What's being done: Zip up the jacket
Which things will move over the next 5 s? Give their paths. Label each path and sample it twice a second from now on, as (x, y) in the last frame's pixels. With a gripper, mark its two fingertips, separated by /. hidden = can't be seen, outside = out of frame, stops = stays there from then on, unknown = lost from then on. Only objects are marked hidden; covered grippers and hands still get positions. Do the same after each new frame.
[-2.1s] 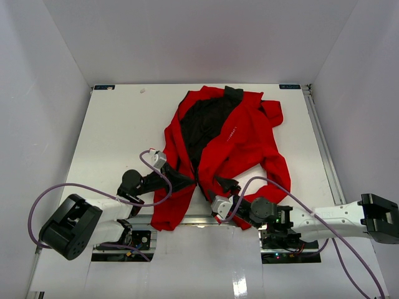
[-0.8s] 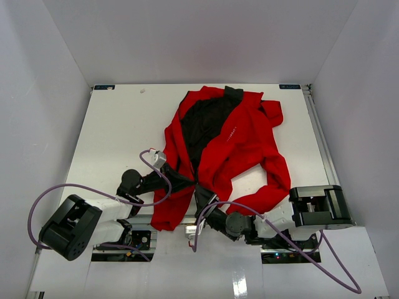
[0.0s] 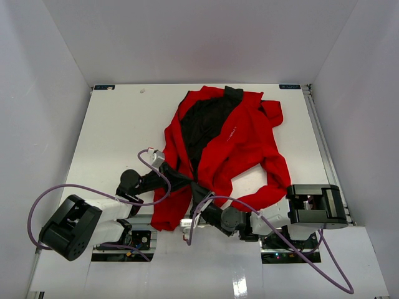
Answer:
robot's right gripper: (190, 184)/(190, 182) (193, 179)/(194, 178) (195, 179)/(196, 175) (196, 184)/(197, 180) (196, 186)/(197, 182) (196, 183)/(196, 180) (196, 180)/(196, 179) (197, 179)/(197, 178) (196, 183)/(197, 178) stops

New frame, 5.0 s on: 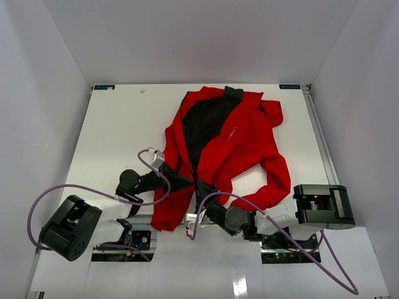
red jacket with black lining: (223, 151) (223, 151) (223, 151) (223, 151) (223, 151) (223, 151) (223, 151) (223, 151) (223, 150) (222, 146) (220, 139)
robot's left gripper: (194, 182)/(194, 182) (194, 182)/(194, 182) (193, 183)/(193, 183) (192, 181)/(192, 181) (194, 184)/(194, 184) (194, 178)/(194, 178) (188, 178)/(188, 178) (188, 182)/(188, 182) (182, 179)/(182, 179) (166, 165)/(166, 165) (139, 139)/(139, 139)
robot's right gripper: (194, 185)/(196, 180) (195, 183)/(196, 180) (197, 179)/(197, 179) (197, 176)/(197, 176) (196, 173)/(196, 173) (193, 163)/(193, 163) (192, 158)/(192, 158) (203, 151)/(203, 151) (219, 113)/(219, 113) (239, 82)/(239, 82) (268, 74)/(268, 74)

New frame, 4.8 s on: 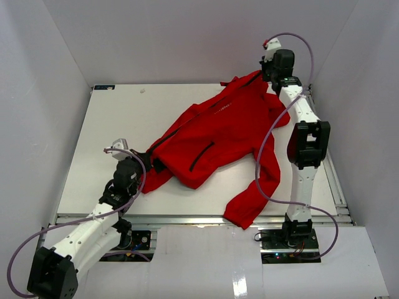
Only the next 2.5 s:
robot's left gripper: (148, 153)/(148, 153) (132, 132)/(132, 132) (157, 150)/(157, 150) (151, 157)/(160, 155) (150, 133)/(166, 135) (157, 148)/(171, 152)
robot's right gripper: (264, 71)/(264, 71) (265, 75)/(265, 75) (264, 70)/(264, 70) (256, 82)/(274, 80) (234, 104)/(253, 105) (243, 140)/(260, 138)

